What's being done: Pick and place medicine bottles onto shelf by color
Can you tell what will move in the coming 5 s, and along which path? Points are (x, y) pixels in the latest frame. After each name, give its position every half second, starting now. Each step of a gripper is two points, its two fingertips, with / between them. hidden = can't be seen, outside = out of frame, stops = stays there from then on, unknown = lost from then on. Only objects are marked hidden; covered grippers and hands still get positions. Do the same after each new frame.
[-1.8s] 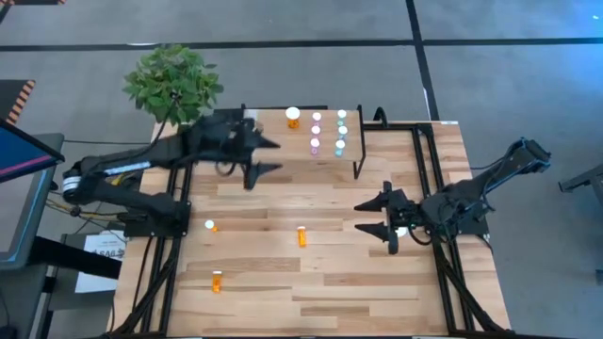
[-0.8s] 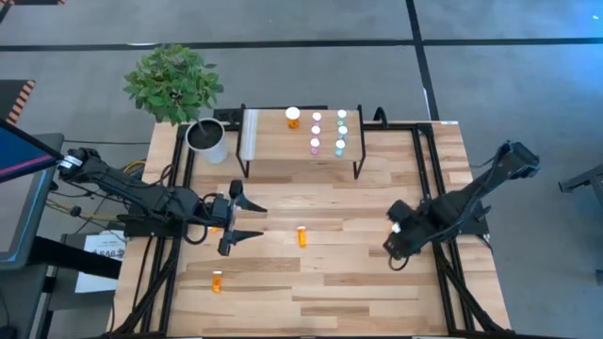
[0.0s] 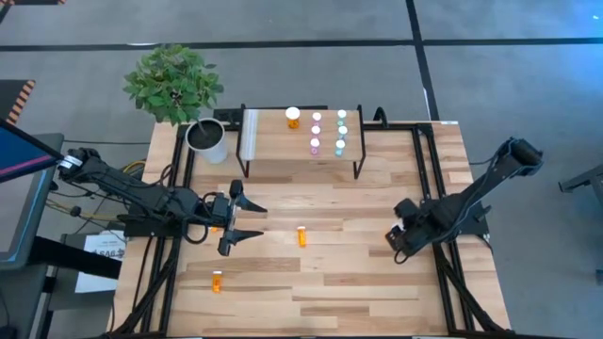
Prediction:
large orange pill bottle: (399, 229) (400, 226) hidden hidden hidden hidden hidden hidden hidden hidden (351, 233)
robot's right gripper: (395, 232)/(408, 223) (392, 234)/(404, 225) (401, 235)/(408, 221) (408, 231)/(406, 214) (400, 234)/(397, 219) (387, 238)/(385, 222) (376, 239)/(374, 223) (374, 239)/(372, 223) (369, 234)/(366, 218) (371, 235)/(364, 220) (372, 241)/(364, 227)

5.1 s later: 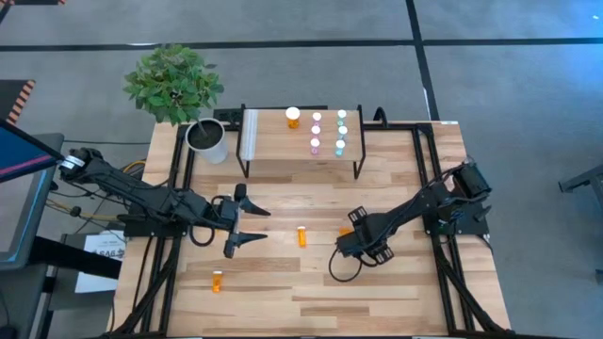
large orange pill bottle: (351, 233) (355, 231) (354, 233) hidden hidden hidden hidden (334, 244) (321, 235) (308, 225) (308, 224)
robot's left gripper: (271, 216)/(268, 235) (271, 216)/(268, 235) (271, 216)/(268, 235) (271, 216)/(268, 236) (271, 216)/(268, 236) (271, 217)/(267, 236) (271, 217)/(267, 236) (271, 217)/(267, 237) (275, 218)/(271, 238) (296, 213)/(295, 238) (311, 210)/(310, 236)
robot's right gripper: (373, 242)/(364, 228) (376, 237)/(367, 224) (372, 232)/(361, 219) (366, 235)/(352, 226) (360, 245)/(345, 238) (359, 243)/(345, 235) (357, 242)/(349, 234) (339, 254)/(334, 243) (317, 250)/(315, 238) (305, 233)/(304, 220) (305, 233)/(304, 220)

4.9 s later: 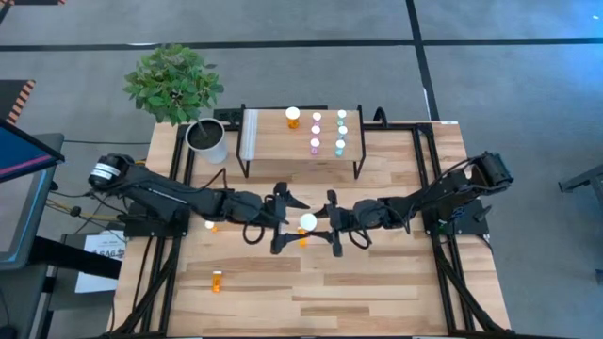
large orange pill bottle: (308, 224) (308, 225) (308, 226) (304, 223) (298, 202) (294, 170) (289, 138) (291, 140) stops
robot's left gripper: (309, 209)/(309, 235) (312, 213)/(312, 233) (312, 217)/(311, 231) (310, 217)/(309, 231) (293, 196)/(294, 210) (284, 150)/(288, 162) (289, 130)/(294, 140) (292, 130)/(296, 139) (292, 131)/(297, 141) (289, 126)/(295, 139) (269, 136)/(273, 152)

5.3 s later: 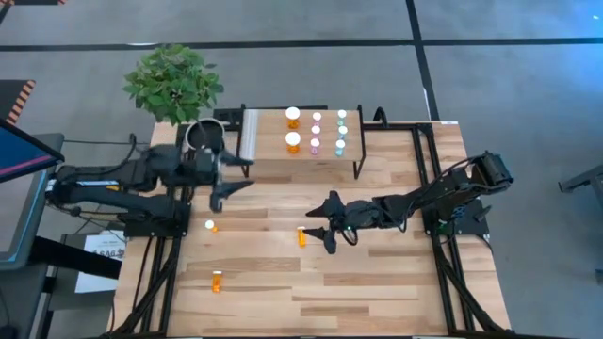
small orange pill bottle: (301, 236) (301, 236) hidden hidden hidden (296, 231) (292, 230) stops
robot's left gripper: (254, 163)/(254, 180) (245, 192)/(244, 208) (245, 198)/(244, 214) (245, 199)/(244, 214) (245, 199)/(244, 215) (252, 205)/(251, 222) (265, 203)/(264, 222) (278, 211)/(275, 229) (285, 215)/(281, 233) (291, 218)/(287, 234) (288, 221)/(285, 235)
robot's right gripper: (302, 231)/(305, 215) (302, 233)/(312, 220) (294, 244)/(307, 233) (297, 248)/(310, 238) (304, 244)/(309, 240) (297, 241)/(301, 235) (295, 236)/(298, 229) (291, 240)/(292, 233) stops

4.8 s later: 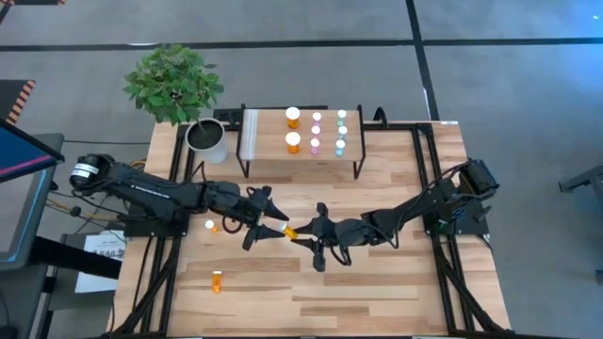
small orange pill bottle: (288, 231) (288, 230) (288, 230) (281, 212) (272, 189) (267, 151) (265, 125) stops
robot's left gripper: (289, 221)/(285, 235) (288, 221)/(285, 235) (288, 222)/(286, 233) (288, 224)/(286, 231) (278, 205)/(277, 211) (265, 144)/(269, 150) (261, 121)/(266, 125) (265, 117)/(269, 121) (264, 116)/(271, 122) (261, 115)/(270, 124) (257, 141)/(262, 154)

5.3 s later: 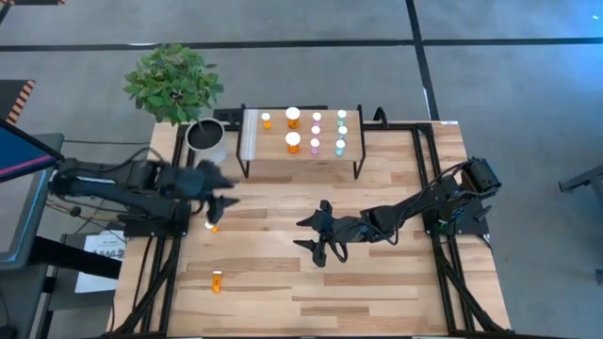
small orange pill bottle: (211, 226) (211, 226) (212, 226) (214, 226) hidden hidden hidden (268, 147) (267, 142) (267, 137) (267, 136)
robot's left gripper: (235, 185)/(240, 198) (206, 214)/(210, 227) (207, 218)/(213, 230) (205, 214)/(214, 228) (207, 220)/(212, 227) (214, 223)/(217, 229) (239, 190)/(242, 197) (261, 146)/(263, 153) (262, 132)/(264, 138) stops

